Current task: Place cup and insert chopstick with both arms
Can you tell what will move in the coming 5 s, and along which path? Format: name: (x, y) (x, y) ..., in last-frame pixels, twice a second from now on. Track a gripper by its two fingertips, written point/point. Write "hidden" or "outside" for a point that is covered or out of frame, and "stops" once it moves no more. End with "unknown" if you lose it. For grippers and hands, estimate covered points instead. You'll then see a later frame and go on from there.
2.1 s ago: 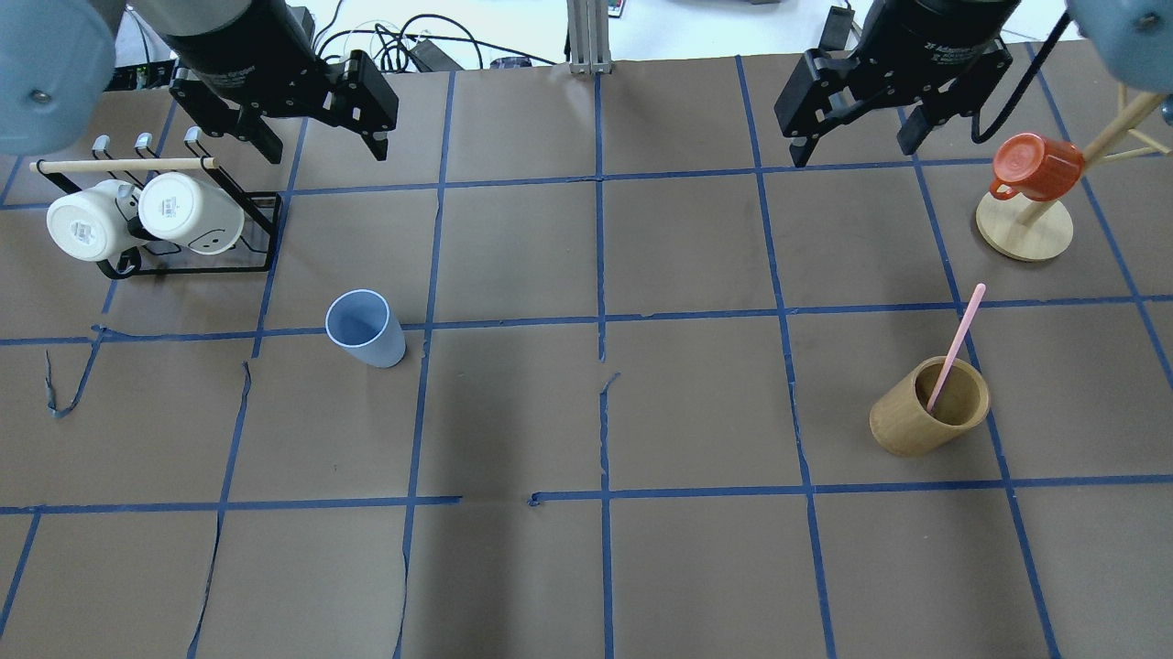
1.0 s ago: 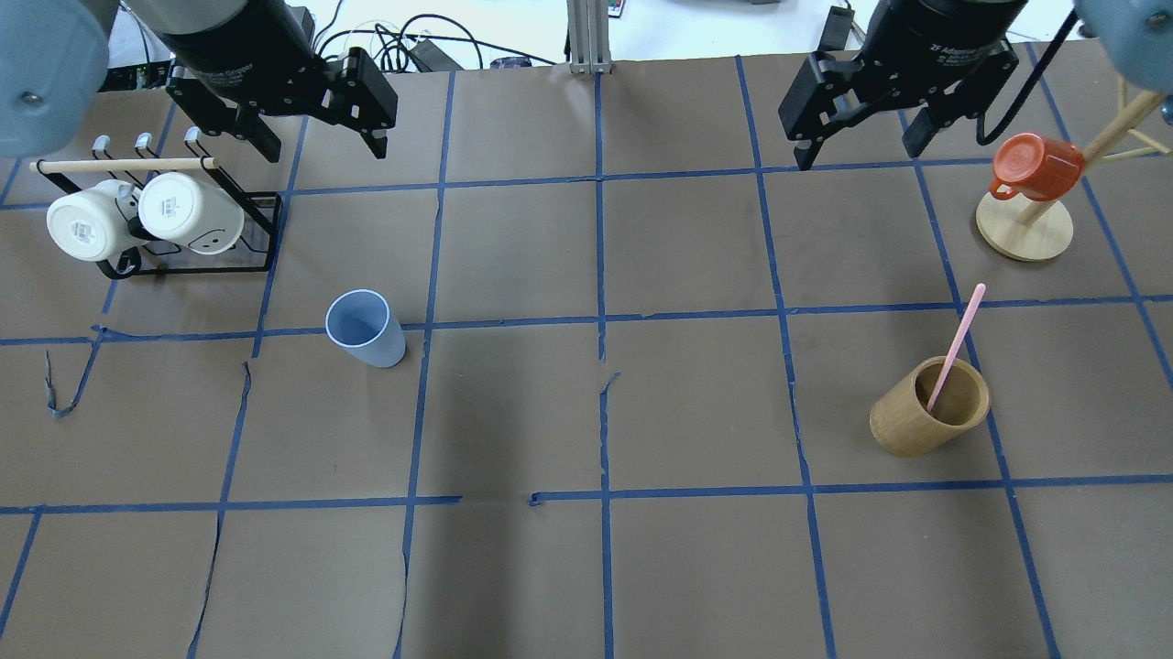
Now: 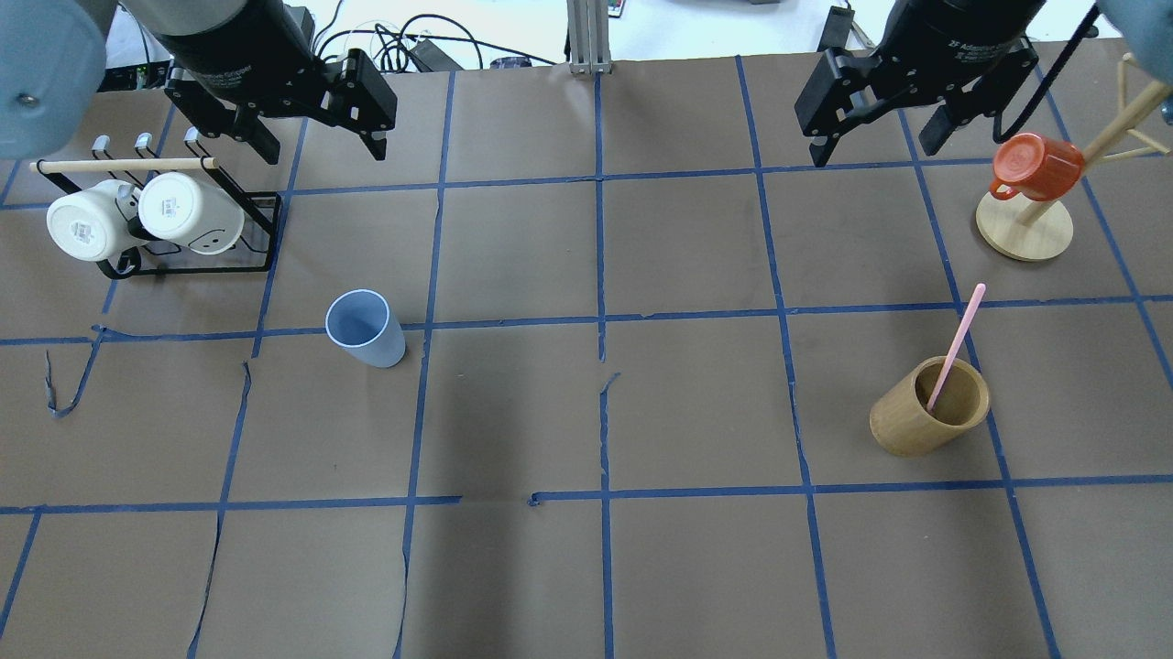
light blue cup: (367, 328) (367, 328) (367, 328) (367, 328) (367, 328) (367, 328) (402, 316) (468, 293) (534, 271) (576, 257) (594, 251)
robot's left gripper: (281, 156)/(378, 151) (292, 160)/(387, 156) (302, 162)/(395, 158) (326, 220)/(406, 220) (350, 299)/(417, 303) (363, 323)/(412, 327) (389, 315)/(393, 315) (474, 305)/(478, 304) (560, 267)/(564, 266) (607, 249)/(610, 249) (606, 236)/(627, 235)
robot's right gripper: (820, 157)/(921, 147) (822, 154)/(924, 143) (825, 157)/(929, 146) (835, 171)/(941, 159) (870, 182)/(974, 174) (922, 247)/(1023, 245) (928, 281)/(1021, 274) (931, 298)/(1016, 287) (926, 299)/(1004, 293) (931, 311)/(985, 307) (939, 315)/(983, 312)

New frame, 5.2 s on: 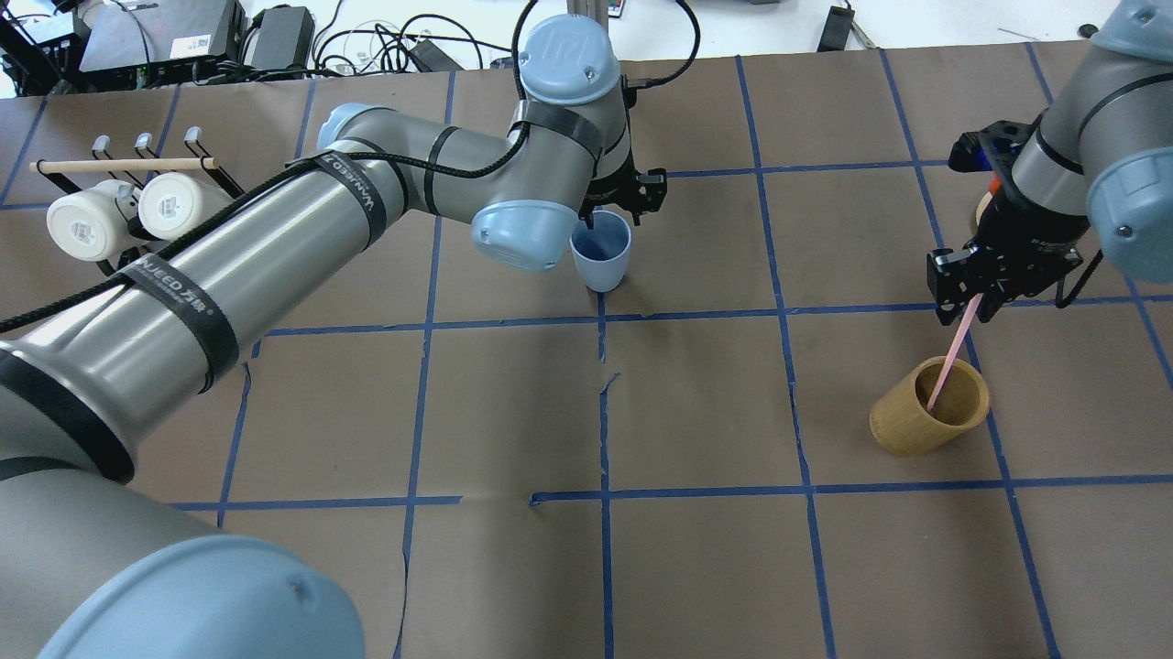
pink chopstick: (951, 357) (949, 360) (961, 330) (892, 253) (747, 150) (671, 130) (635, 158) (600, 187) (598, 203) stops
robot's left gripper: (593, 218)/(632, 215) (541, 167)/(619, 156) (443, 186)/(531, 172) (318, 227)/(417, 224) (288, 195)/(386, 199) (285, 180)/(382, 178) stops
robot's right gripper: (943, 317)/(980, 314) (956, 313)/(968, 312) (968, 288)/(977, 287) (1000, 140)/(1010, 139) (776, 41)/(785, 41) (650, 40)/(659, 40) (606, 93)/(615, 93) (595, 139)/(603, 138) (594, 165)/(605, 164) (583, 130)/(635, 126) (685, 81)/(763, 73)

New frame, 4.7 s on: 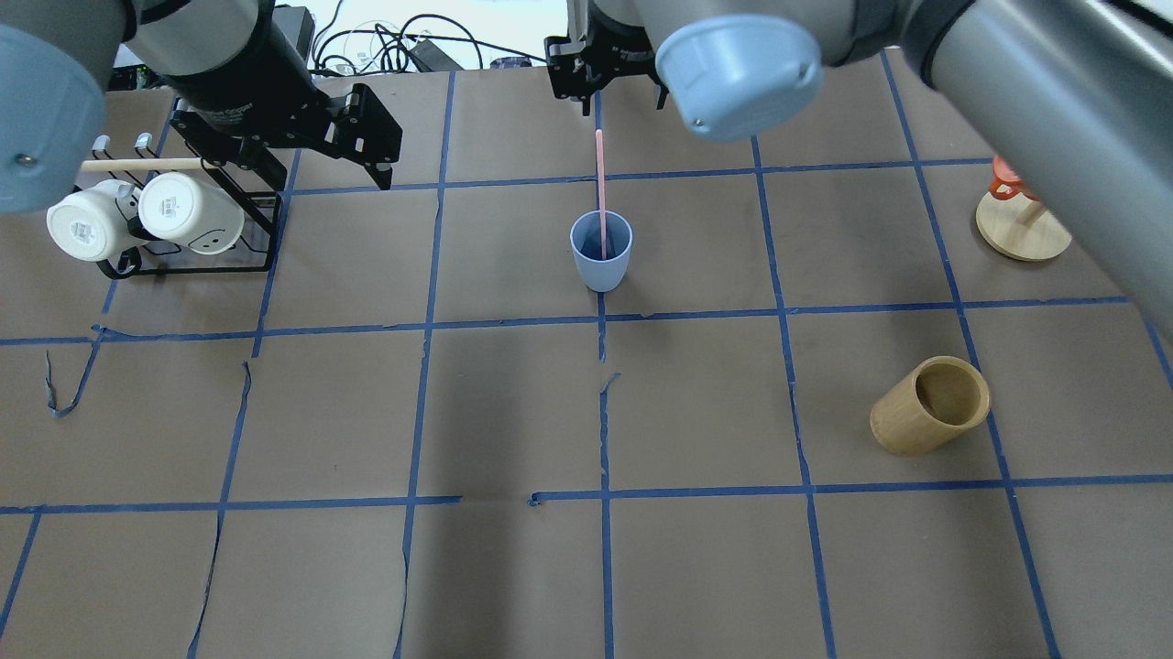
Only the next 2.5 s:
robot's right gripper: (592, 106)/(658, 101) (746, 72)/(833, 61) (804, 117)/(908, 106) (802, 164)/(900, 151) (800, 186)/(896, 173) (801, 188)/(898, 176)

